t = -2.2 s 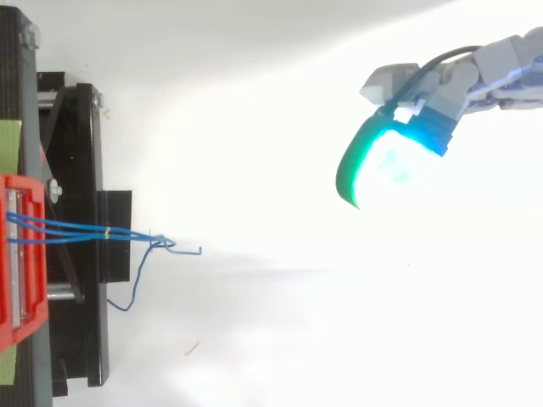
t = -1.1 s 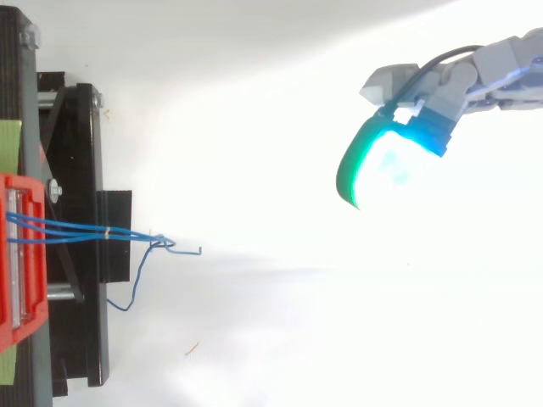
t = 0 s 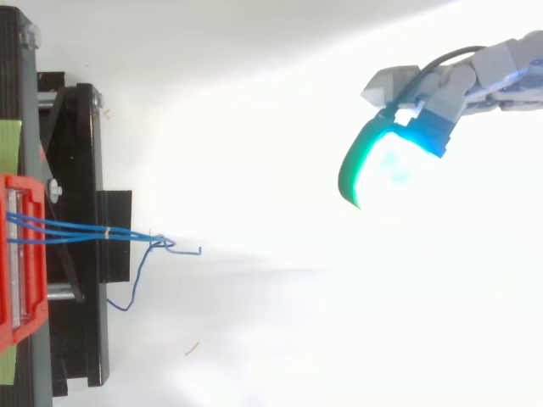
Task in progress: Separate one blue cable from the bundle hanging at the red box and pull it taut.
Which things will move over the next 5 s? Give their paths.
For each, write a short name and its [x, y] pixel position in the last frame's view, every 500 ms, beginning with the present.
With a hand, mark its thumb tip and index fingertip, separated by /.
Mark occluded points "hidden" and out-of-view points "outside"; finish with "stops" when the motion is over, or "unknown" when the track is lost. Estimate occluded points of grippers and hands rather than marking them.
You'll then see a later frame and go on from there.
five-fingered robot hand: [541, 288]/[369, 204] [535, 278]/[346, 197] [485, 255]/[298, 179] [394, 219]/[246, 155] [293, 208]/[180, 146] [234, 219]/[144, 168] [210, 237]/[127, 198] [188, 254]/[113, 223] [180, 280]/[104, 255] [169, 307]/[94, 282] [162, 297]/[95, 268]

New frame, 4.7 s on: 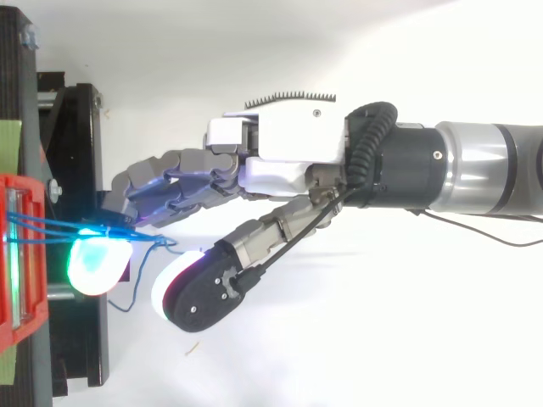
blue cable: [106, 230] [106, 230] [109, 233] [115, 232] [120, 219] [129, 195] [136, 180] [139, 172] [143, 173] [141, 187] [137, 213]
pair of blue cables: [104, 239] [104, 240] [107, 242] [112, 241] [119, 229] [127, 205] [132, 191] [136, 182] [137, 185] [135, 198] [129, 226]
five-fingered robot hand: [161, 315]/[88, 291] [163, 284]/[100, 253] [161, 292]/[105, 262] [161, 297]/[112, 273] [157, 271]/[123, 258] [149, 228]/[133, 233] [139, 218]/[129, 219] [139, 223]/[125, 212] [137, 207]/[132, 213] [142, 226]/[138, 224] [176, 269]/[165, 251]

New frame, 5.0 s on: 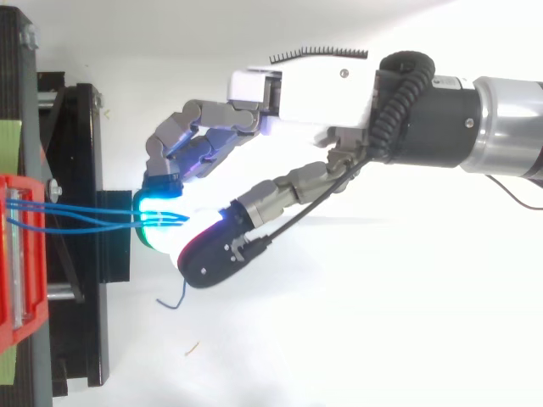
blue cable: [137, 213] [139, 214] [144, 217] [149, 220] [149, 225] [147, 219] [148, 218] [148, 218] [147, 217] [147, 219] [148, 225]
pair of blue cables: [129, 226] [132, 225] [135, 229] [138, 232] [131, 240] [132, 232] [132, 232] [132, 232] [133, 232] [133, 233] [128, 241]
five-fingered robot hand: [176, 269]/[165, 251] [157, 257]/[158, 247] [156, 261]/[161, 251] [155, 265]/[164, 254] [159, 279]/[162, 257] [179, 302]/[159, 256] [155, 266]/[156, 254] [163, 284]/[157, 254] [154, 275]/[155, 254] [144, 263]/[153, 254] [152, 277]/[154, 257]

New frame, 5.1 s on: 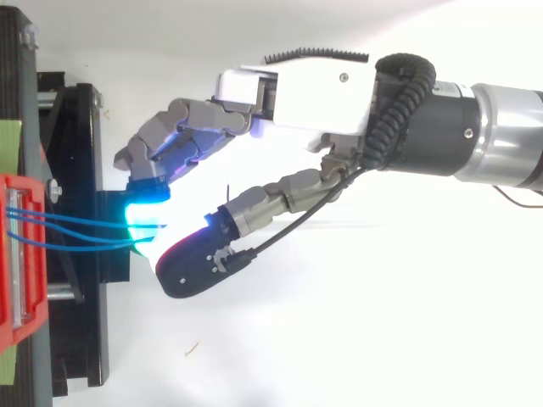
blue cable: [148, 226] [147, 226] [148, 226] [150, 240] [151, 240] [151, 237] [152, 235] [153, 234] [152, 235] [151, 237] [151, 240]
pair of blue cables: [126, 243] [126, 242] [127, 242] [121, 260] [119, 262] [115, 264] [110, 266] stops
five-fingered robot hand: [155, 281]/[154, 258] [160, 283]/[154, 259] [148, 272]/[154, 259] [156, 290]/[164, 267] [159, 294]/[164, 268] [163, 299]/[162, 266] [167, 303]/[159, 265] [182, 308]/[159, 264] [167, 301]/[158, 263] [145, 276]/[158, 265] [148, 282]/[159, 266]

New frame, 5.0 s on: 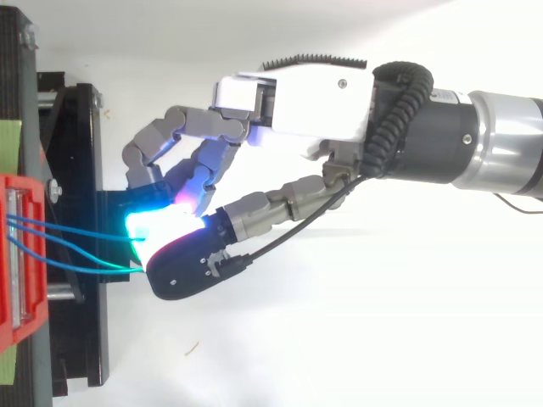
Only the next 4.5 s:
blue cable: [151, 240] [152, 242] [155, 242] [158, 243] [160, 241] [174, 252] [192, 246] [195, 249] stops
five-fingered robot hand: [148, 282]/[159, 266] [160, 279]/[165, 265] [171, 273]/[169, 265] [171, 274]/[170, 265] [173, 268]/[174, 261] [198, 281]/[199, 265] [236, 275]/[231, 255] [243, 282]/[236, 259] stops

